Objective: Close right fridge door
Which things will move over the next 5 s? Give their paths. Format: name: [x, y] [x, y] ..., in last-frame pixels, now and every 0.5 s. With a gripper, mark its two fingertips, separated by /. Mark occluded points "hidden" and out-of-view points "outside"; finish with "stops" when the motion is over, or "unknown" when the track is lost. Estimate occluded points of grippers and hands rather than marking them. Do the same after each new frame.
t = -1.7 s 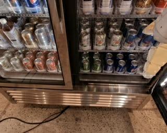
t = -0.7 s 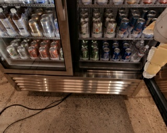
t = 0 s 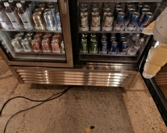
steel-framed glass fridge door: [158, 74] [149, 60] [140, 50] [124, 43] [93, 38] [73, 39] [70, 42] [62, 45] stops
robot gripper with yellow fingers: [143, 32]/[146, 77] [142, 32]/[146, 77] [143, 32]/[147, 77] [143, 32]/[147, 77] [143, 32]/[147, 77] [143, 32]/[146, 77] [143, 32]/[146, 77] [143, 32]/[146, 77] [141, 32]/[144, 76] [136, 34]/[139, 73] [122, 34]/[123, 66]

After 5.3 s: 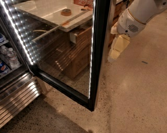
steel-framed glass fridge door: [62, 46] [62, 46] [62, 46] [62, 46] [62, 46] [62, 46] [62, 46] [62, 46] [62, 46] [60, 47] [58, 49]
robot gripper with yellow fingers: [111, 32]/[110, 61] [110, 40]/[109, 59] [108, 47]/[108, 57] [108, 52]/[108, 56] [108, 52]/[108, 55] [108, 50]/[109, 53] [109, 47]/[110, 50] [107, 46]/[109, 49] [102, 42]/[103, 45] [100, 41]/[101, 45] [98, 41]/[100, 44]

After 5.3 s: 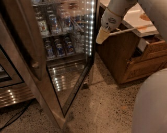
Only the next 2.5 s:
steel-framed glass fridge door: [56, 49] [70, 44] [83, 42] [82, 43] [80, 43] [80, 44]

